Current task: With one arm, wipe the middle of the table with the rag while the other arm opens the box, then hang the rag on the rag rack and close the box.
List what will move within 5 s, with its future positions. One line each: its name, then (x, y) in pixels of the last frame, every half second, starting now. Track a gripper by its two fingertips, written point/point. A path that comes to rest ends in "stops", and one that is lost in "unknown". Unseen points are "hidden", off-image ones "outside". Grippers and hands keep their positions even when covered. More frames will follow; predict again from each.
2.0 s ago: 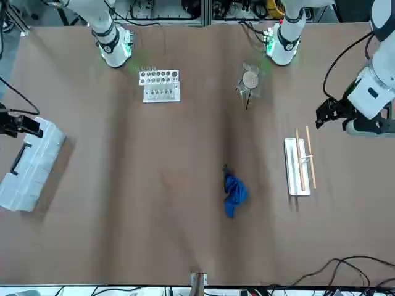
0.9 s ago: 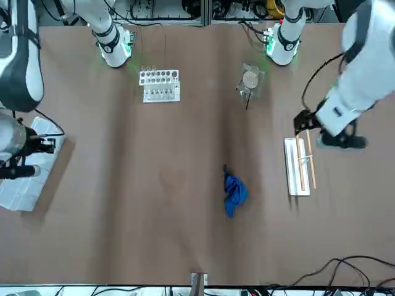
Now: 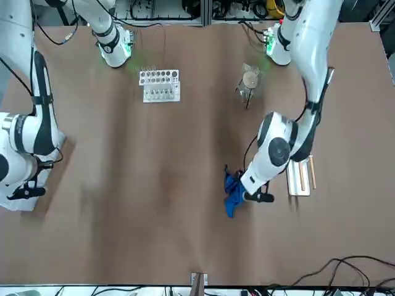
blue rag: (235, 192) (235, 192) (231, 194) (226, 199) (190, 175) (163, 168) (168, 184) (182, 197) (184, 198) (170, 182) (161, 170)
clear plastic box with black handle: (31, 165) (31, 165) (31, 165) (30, 164) (27, 162) stops
left gripper: (41, 166)/(25, 166) (32, 168)/(21, 165) (28, 164)/(21, 162) (26, 160)/(19, 158) (7, 147)/(1, 145) outside outside (49, 138)/(26, 136) (45, 133)/(20, 131) (45, 126)/(19, 125) (44, 125)/(19, 123)
right gripper: (232, 184)/(246, 191) (228, 192)/(238, 197) (228, 192)/(233, 195) (225, 192)/(230, 195) (191, 166)/(193, 170) (162, 153)/(164, 158) (168, 171)/(170, 176) (184, 189)/(186, 194) (188, 192)/(190, 196) (167, 168)/(170, 172) (159, 157)/(162, 160)

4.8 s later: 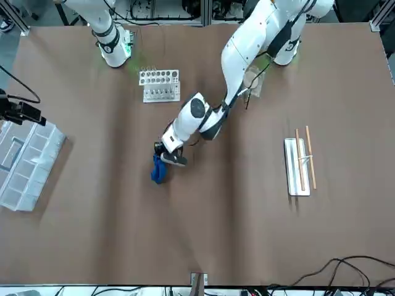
blue rag: (159, 168) (163, 173) (189, 184) (227, 181) (277, 166) (302, 160) (308, 160) (310, 161) (307, 160) (307, 160) (310, 166)
left gripper: (45, 125)/(20, 124) (43, 124)/(17, 123) (43, 124)/(17, 123) (43, 124)/(17, 123) (43, 124)/(18, 123) (43, 124)/(18, 123) (44, 124)/(18, 123) (44, 124)/(19, 123) (44, 124)/(19, 123) (42, 126)/(22, 124) (18, 121)/(4, 118)
right gripper: (156, 153)/(159, 156) (164, 163)/(166, 167) (189, 180)/(192, 183) (226, 177)/(229, 181) (278, 162)/(280, 167) (306, 158)/(307, 162) (315, 159)/(315, 164) (318, 162)/(318, 167) (313, 165)/(316, 172) (310, 167)/(314, 176) (312, 168)/(314, 178)

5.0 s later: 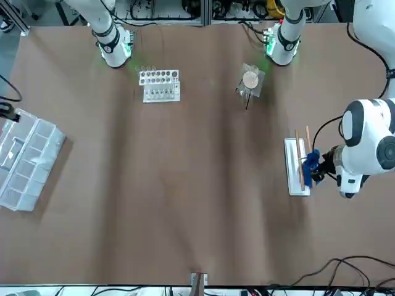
clear plastic box with black handle: (24, 160) (24, 160) (24, 160) (24, 160) (24, 160) (24, 160) (28, 162) (30, 164) stops
left gripper: (18, 121)/(4, 118) outside outside outside (5, 123)/(0, 124) (12, 126)/(2, 125) (14, 141)/(6, 140) (28, 169)/(13, 172) (31, 171)/(15, 173) (26, 173)/(10, 175) (12, 160)/(1, 159)
right gripper: (312, 168)/(314, 178) (310, 173)/(313, 182) (328, 175)/(329, 185) (336, 156)/(348, 162) (335, 127)/(363, 127) (329, 125)/(357, 126) (330, 127)/(358, 128) (338, 128)/(367, 129) stops

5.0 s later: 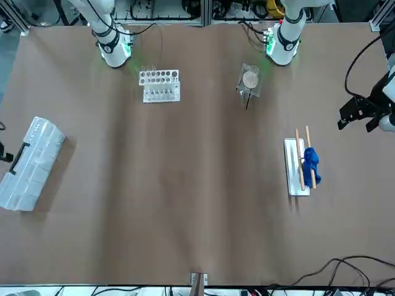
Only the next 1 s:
left gripper: (12, 160)/(1, 159) (26, 143)/(9, 142) (40, 125)/(16, 126)

